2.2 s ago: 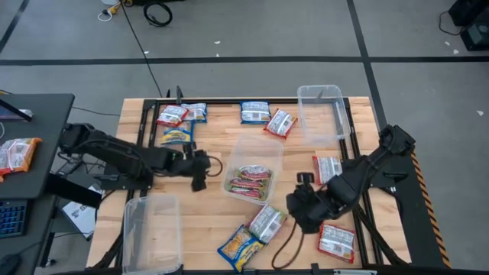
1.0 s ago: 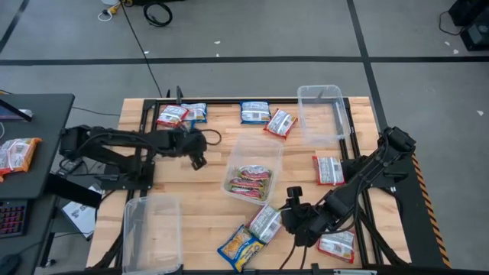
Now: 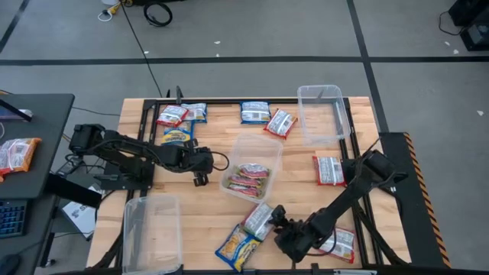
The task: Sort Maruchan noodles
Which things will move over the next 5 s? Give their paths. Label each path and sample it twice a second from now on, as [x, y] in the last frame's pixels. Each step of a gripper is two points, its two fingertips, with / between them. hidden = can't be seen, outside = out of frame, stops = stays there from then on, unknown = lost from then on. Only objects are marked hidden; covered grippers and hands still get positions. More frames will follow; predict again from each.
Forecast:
green and pink noodle packet: [261, 221] [258, 207] [255, 194] [252, 186] [260, 206] [273, 235] [273, 235] [273, 235] [270, 232] [268, 223] [259, 200]
robot's left gripper: [204, 157]/[207, 166] [206, 156]/[208, 165] [211, 165]/[213, 174] [215, 168]/[216, 177] [202, 166]/[204, 175] stops
robot's right gripper: [274, 230]/[270, 222] [279, 238]/[278, 237] [266, 212]/[266, 212] [258, 180]/[258, 180] [276, 222]/[276, 222] [293, 222]/[293, 222] [284, 240]/[284, 240] [290, 248]/[286, 243] [285, 247]/[278, 239] [275, 231]/[275, 229] [272, 225]/[272, 224]

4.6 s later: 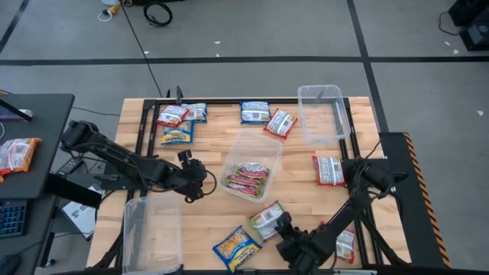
green and pink noodle packet: [268, 221] [257, 195] [251, 176] [251, 170] [252, 163] [251, 160] [249, 159] stops
red noodle packet: [329, 170] [329, 170] [329, 170] [329, 170] [329, 170] [329, 170] [329, 170] [329, 170] [329, 171] [325, 183] [312, 195]
robot's left gripper: [204, 166]/[206, 176] [205, 163]/[208, 173] [210, 164]/[213, 174] [210, 164]/[212, 174] [211, 164]/[213, 174] [211, 151]/[214, 161] [217, 160]/[219, 170] [221, 179]/[221, 189] [205, 162]/[207, 171] stops
robot's right gripper: [277, 229]/[276, 228] [269, 218]/[269, 217] [256, 161]/[256, 160] [256, 150]/[256, 150] [255, 154]/[256, 151] [269, 155]/[269, 151] [288, 170]/[289, 166] [273, 160]/[274, 156] [320, 174]/[322, 170] [320, 192]/[322, 187] [306, 217]/[308, 210]

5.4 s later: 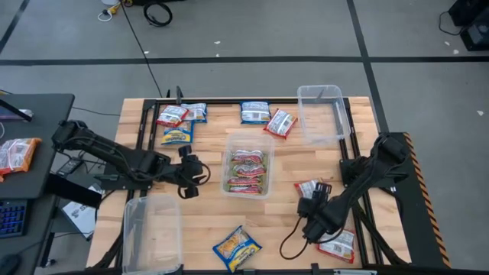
red noodle packet: [312, 194] [313, 192] [310, 192] [310, 191] [313, 189] [303, 170] [313, 126] hidden [311, 127] [301, 133] [291, 140]
clear plastic bin: [322, 115] [322, 115] [322, 115] [322, 115] [322, 115] [322, 115] [322, 115] [320, 115] [315, 118] [310, 123] [305, 128]
robot's left gripper: [205, 165]/[207, 175] [205, 166]/[207, 176] [205, 165]/[206, 175] [205, 165]/[207, 175] [204, 165]/[206, 175] [204, 161]/[205, 172] stops
robot's right gripper: [312, 209]/[314, 198] [320, 209]/[317, 204] [310, 210]/[310, 202] [307, 202]/[310, 193] [311, 196]/[311, 195] [304, 178]/[304, 177] [313, 134]/[313, 133] [319, 125]/[320, 124] [298, 133]/[297, 133] [294, 141]/[294, 140] [294, 138]/[294, 137]

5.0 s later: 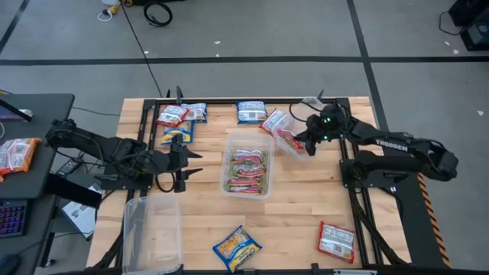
red noodle packet: [291, 140] [294, 140] [295, 133] [307, 119] hidden hidden [307, 121] [305, 124] [301, 126] [297, 128] [294, 130]
clear plastic bin: [305, 128] [307, 130] [304, 129] [307, 125] [313, 120] [315, 117] [316, 119] [316, 119] [314, 121] stops
robot's left gripper: [203, 157]/[204, 169] [204, 156]/[205, 167] [203, 155]/[205, 167] [203, 155]/[205, 167] [204, 155]/[205, 167] [197, 152]/[198, 163] [196, 138]/[199, 148] [190, 140]/[193, 150] [189, 141]/[192, 151] [191, 146]/[193, 156] [191, 153]/[192, 164]
robot's right gripper: [294, 138]/[294, 137] [299, 141]/[300, 140] [298, 131]/[298, 130] [313, 119]/[313, 119] [325, 113]/[326, 112] [330, 110]/[330, 110] [309, 117]/[309, 116] [306, 119]/[306, 119] [300, 125]/[300, 125] [297, 126]/[297, 126] [292, 125]/[292, 125]

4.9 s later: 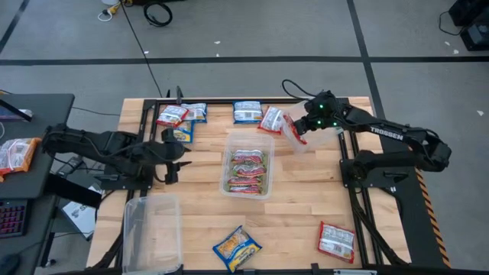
red noodle packet: [295, 129] [292, 132] [290, 137] stops
red noodle packet: [336, 241] [336, 241] [336, 241] [336, 241] [336, 241] [336, 241] [336, 241] [336, 241] [333, 239] [317, 226] [303, 219]
robot's left gripper: [191, 151]/[192, 162] [193, 155]/[193, 166] [194, 154]/[195, 165] [195, 154]/[196, 165] [195, 154]/[196, 165] [196, 154]/[196, 165] [202, 146]/[203, 158] stops
robot's right gripper: [293, 124]/[293, 124] [289, 129]/[289, 129] [288, 135]/[288, 135] [286, 139]/[286, 139] [286, 132]/[289, 130] [292, 156]/[293, 151] [300, 242]/[300, 235] [338, 262]/[339, 253] [354, 269]/[355, 255] [329, 225]/[326, 214] [327, 227]/[320, 219]

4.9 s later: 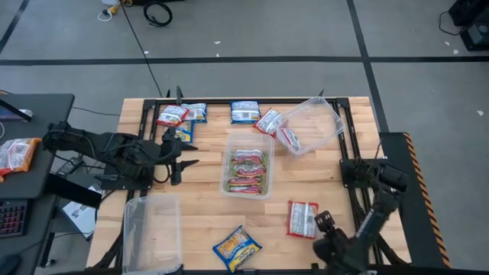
red noodle packet: [303, 219] [303, 219] [303, 219] [324, 200] [330, 194] [331, 192] [317, 190] [315, 154] [313, 117] [301, 134] [299, 134]
robot's right gripper: [329, 232]/[323, 222] [319, 221]/[310, 217] [306, 243]/[300, 235] [339, 213]/[333, 205] [329, 205]/[334, 197] [329, 206]/[332, 201] [317, 197]/[317, 197] [309, 149]/[309, 149] [317, 123]/[317, 123] [306, 134]/[306, 134] [301, 137]/[301, 136]

